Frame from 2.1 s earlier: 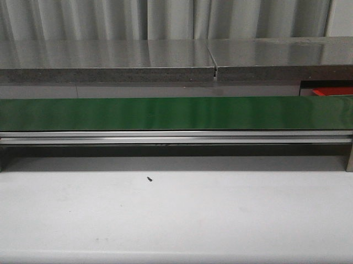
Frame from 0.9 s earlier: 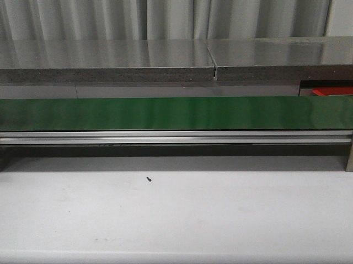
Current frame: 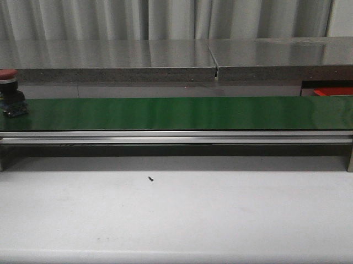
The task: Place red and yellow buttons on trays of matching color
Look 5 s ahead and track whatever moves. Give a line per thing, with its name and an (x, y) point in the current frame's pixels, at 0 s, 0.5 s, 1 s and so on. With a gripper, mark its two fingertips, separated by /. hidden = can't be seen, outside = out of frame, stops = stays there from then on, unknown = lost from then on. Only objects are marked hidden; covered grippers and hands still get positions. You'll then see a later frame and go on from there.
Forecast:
red mushroom push button: (11, 93) (31, 93) (51, 93) (72, 93) (94, 92) (116, 92) (136, 92) (156, 92) (178, 92) (201, 92) (223, 91)

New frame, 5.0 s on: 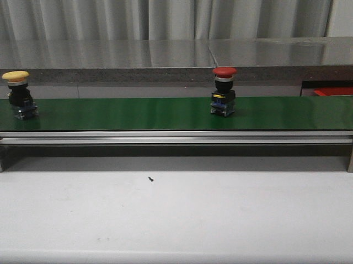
red mushroom push button: (223, 91) (245, 91) (266, 91) (288, 90) (312, 90) hidden hidden hidden hidden hidden hidden
yellow mushroom push button: (20, 95) (41, 95) (61, 95) (82, 95) (105, 94) (126, 94) (148, 94) (168, 94) (189, 94) (210, 94) (233, 93)
robot's right gripper: outside outside outside (323, 67)/outside (301, 82)/(330, 81) (342, 55)/outside outside outside outside outside outside

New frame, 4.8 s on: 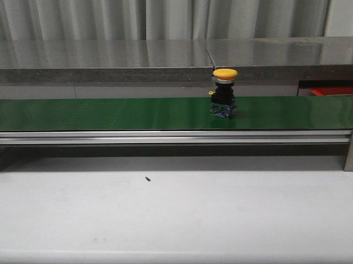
yellow mushroom push button: (224, 94) (247, 93) (270, 93) (292, 92) hidden hidden hidden hidden hidden hidden hidden
robot's right gripper: outside (312, 76)/(338, 74) (281, 86)/(305, 82) (279, 96)/(297, 93) (320, 68)/(338, 67) outside outside outside outside outside outside

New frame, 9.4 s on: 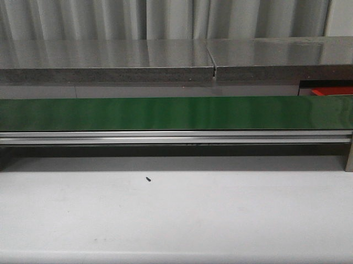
red mushroom push button: hidden hidden hidden (23, 99) (44, 99) (67, 99) (90, 99) (114, 98) (138, 98) (161, 98) (183, 98)
yellow mushroom push button: hidden hidden hidden hidden hidden hidden hidden hidden hidden (6, 94) (17, 94)

